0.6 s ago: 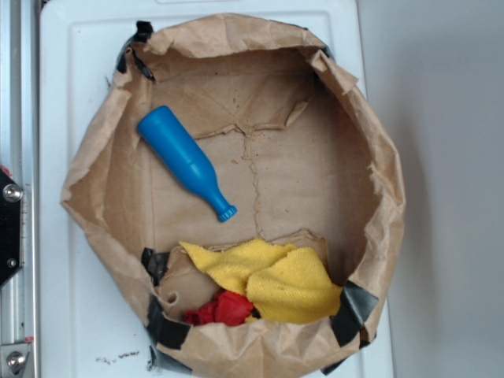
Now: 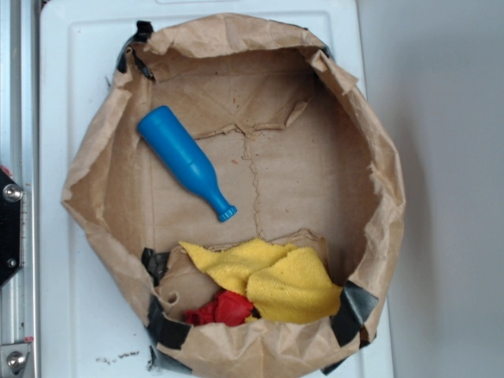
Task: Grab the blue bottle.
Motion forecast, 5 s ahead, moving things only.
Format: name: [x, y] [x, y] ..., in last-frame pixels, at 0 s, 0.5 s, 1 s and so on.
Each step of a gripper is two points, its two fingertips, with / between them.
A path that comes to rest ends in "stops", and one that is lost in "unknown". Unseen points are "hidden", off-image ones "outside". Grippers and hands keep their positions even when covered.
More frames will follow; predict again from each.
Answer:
blue plastic bottle: [184, 160] [184, 160] [184, 160] [184, 160] [184, 160] [184, 160] [184, 160] [185, 159] [191, 152] [198, 146] [202, 143]
black robot gripper: outside outside [203, 189]/[246, 126] [205, 182]/[245, 120] [206, 145]/[235, 88] [219, 131]/[245, 77] [211, 138]/[243, 85] [171, 157]/[211, 108] [174, 157]/[209, 112] [178, 156]/[207, 116] [180, 156]/[206, 118]

